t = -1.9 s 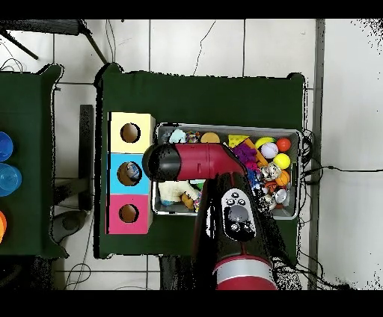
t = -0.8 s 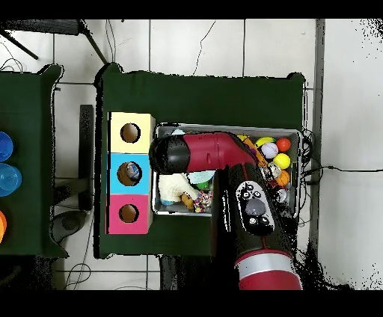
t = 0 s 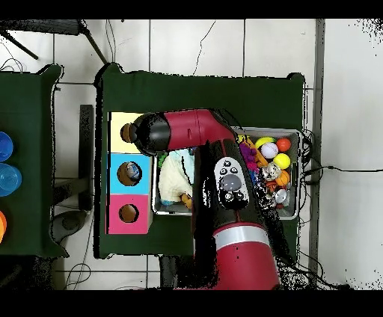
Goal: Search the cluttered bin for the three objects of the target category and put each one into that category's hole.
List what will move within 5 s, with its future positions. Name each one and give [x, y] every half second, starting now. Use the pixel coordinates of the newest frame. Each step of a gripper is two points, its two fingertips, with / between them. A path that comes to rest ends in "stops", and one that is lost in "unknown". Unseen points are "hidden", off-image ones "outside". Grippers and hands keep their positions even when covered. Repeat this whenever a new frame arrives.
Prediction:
gripper: [167, 133]/[176, 142] [166, 123]/[175, 131] [167, 121]/[176, 129] [169, 121]/[177, 129] [174, 121]/[182, 131] [175, 126]/[183, 135] [171, 134]/[178, 143] [168, 136]/[175, 146] [173, 132]/[179, 142] [177, 127]/[183, 137] [177, 127]/[182, 137]

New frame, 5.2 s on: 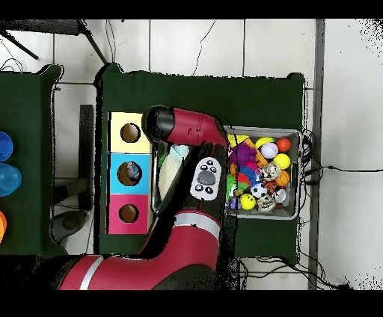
gripper: [177, 127]/[182, 137] [177, 126]/[182, 136] [177, 126]/[183, 136] [177, 126]/[183, 136] [177, 125]/[183, 135] [177, 123]/[183, 133] [180, 124]/[180, 124] [180, 123]/[180, 123] [181, 124]/[181, 124] [198, 131]/[198, 131] [212, 140]/[212, 140]

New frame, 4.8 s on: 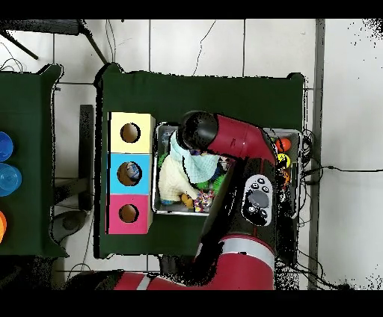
gripper: [210, 137]/[210, 137] [211, 142]/[211, 142] [204, 142]/[204, 142] [198, 145]/[198, 145] [193, 145]/[193, 145] [193, 144]/[193, 144] [192, 144]/[192, 144] [193, 146]/[193, 146] [189, 140]/[196, 150] [189, 141]/[196, 150] [184, 141]/[191, 150]

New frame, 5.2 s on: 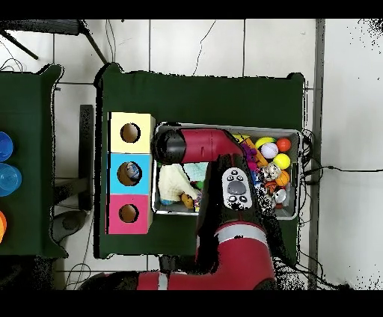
gripper: [181, 141]/[188, 150] [174, 141]/[182, 150] [174, 141]/[181, 150] [174, 141]/[181, 150] [174, 142]/[181, 150] [174, 143]/[181, 151] [174, 143]/[181, 151] [174, 143]/[181, 151] [177, 147]/[177, 147] [177, 147]/[177, 147] [184, 145]/[184, 145]

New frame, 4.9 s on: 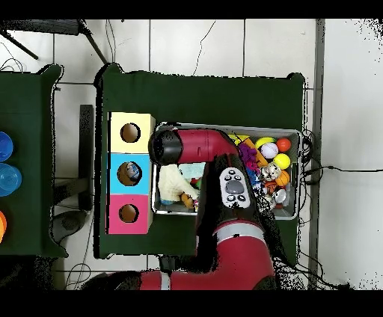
light blue knitted cloth: [192, 159] [201, 159] [216, 158] [217, 158] [214, 158] [210, 159] [209, 159] [206, 157] [206, 157] [204, 157] [202, 157]
gripper: [179, 146]/[179, 146] [212, 145]/[212, 145] [236, 148]/[236, 148] [236, 149]/[236, 149] [230, 149]/[230, 149] [225, 150]/[225, 150] [224, 151]/[224, 151] [220, 147]/[228, 155] [218, 147]/[227, 155] [204, 146]/[213, 153] [184, 147]/[193, 154]

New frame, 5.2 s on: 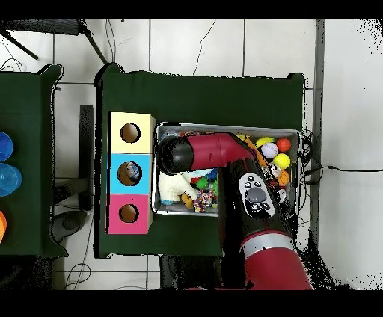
gripper: [179, 148]/[189, 155] [176, 150]/[186, 157] [179, 147]/[188, 154] [189, 148]/[199, 155] [188, 147]/[198, 155] [174, 145]/[184, 152] [169, 143]/[179, 150] [174, 142]/[183, 150] [180, 141]/[189, 149] [173, 142]/[182, 149] [166, 140]/[175, 147]

